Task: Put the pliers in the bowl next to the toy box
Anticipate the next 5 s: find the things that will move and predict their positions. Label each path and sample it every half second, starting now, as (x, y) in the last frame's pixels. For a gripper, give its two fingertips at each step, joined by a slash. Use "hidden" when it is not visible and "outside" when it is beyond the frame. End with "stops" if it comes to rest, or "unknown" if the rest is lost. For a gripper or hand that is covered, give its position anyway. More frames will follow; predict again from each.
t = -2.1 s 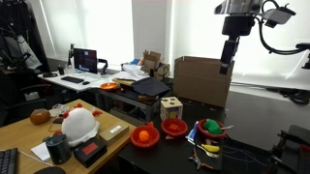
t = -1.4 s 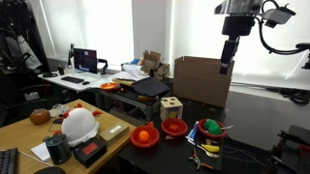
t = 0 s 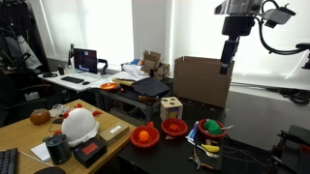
gripper: (226, 66)/(222, 73) (226, 66)/(222, 73) (226, 66)/(222, 73) (226, 66)/(222, 73) (226, 66)/(222, 73) (226, 66)/(222, 73) (226, 66)/(222, 73) (226, 66)/(222, 73) (226, 64)/(222, 70) (221, 57)/(215, 61) (203, 65)/(195, 68)

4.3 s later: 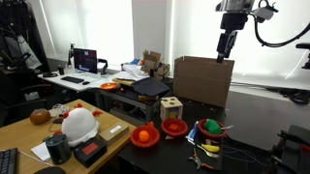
gripper: (225, 58)/(219, 63) (208, 61)/(201, 64) (195, 75)/(187, 78) (191, 86)/(185, 90) (193, 97)/(187, 101) (191, 106)/(186, 109) (195, 112)/(190, 115) (195, 112)/(189, 116) (192, 108)/(185, 112) stops

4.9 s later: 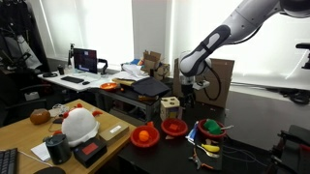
gripper: (192, 108)/(185, 113) (191, 117)/(184, 122) (193, 134)/(185, 140) (195, 144)/(184, 150) (201, 146)/(189, 151) (200, 143)/(187, 148) (200, 146)/(188, 152) (202, 152)/(188, 156) (204, 156)/(188, 157) (205, 161)/(189, 161) (204, 163)/(188, 163)

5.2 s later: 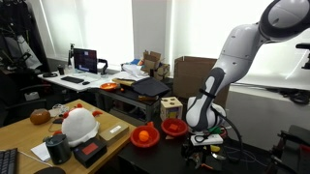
orange-handled pliers: (199, 161) (196, 162) (196, 162) (195, 162) (192, 160) (189, 157) (187, 151) (187, 144) (184, 136) (181, 130) (180, 126)
gripper: (203, 162)/(189, 164) (196, 163)/(191, 165) (196, 163)/(191, 165) (194, 163)/(190, 165) (189, 159)/(185, 161) (185, 155)/(180, 156) (182, 152)/(179, 153) (182, 145)/(179, 146) (179, 137)/(176, 138) (178, 130)/(175, 131) (178, 125)/(175, 126)

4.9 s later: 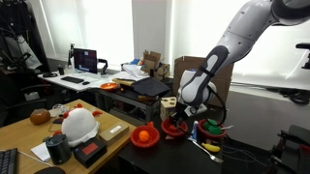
orange-handled pliers: (180, 126) (180, 125) (181, 126) (181, 127) (185, 124) (185, 122) (180, 121) (176, 121) (173, 121) (171, 123) (171, 123)
gripper: (178, 126)/(175, 127) (178, 123)/(175, 125) (178, 124)/(175, 127) (179, 126)/(175, 129) (186, 126)/(183, 129) (187, 120)/(184, 124) (184, 118)/(182, 122) (178, 118)/(176, 121) (176, 120)/(174, 123) stops

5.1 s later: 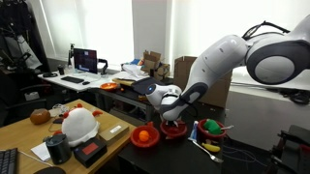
gripper: (176, 120)/(174, 125) (176, 115)/(174, 126) (176, 115)/(174, 126) (181, 117)/(177, 125) (185, 112)/(178, 117) (190, 110)/(182, 114) (195, 104)/(186, 108) (201, 92)/(191, 94) (208, 77)/(196, 79) (216, 64)/(203, 67) (220, 53)/(208, 54)

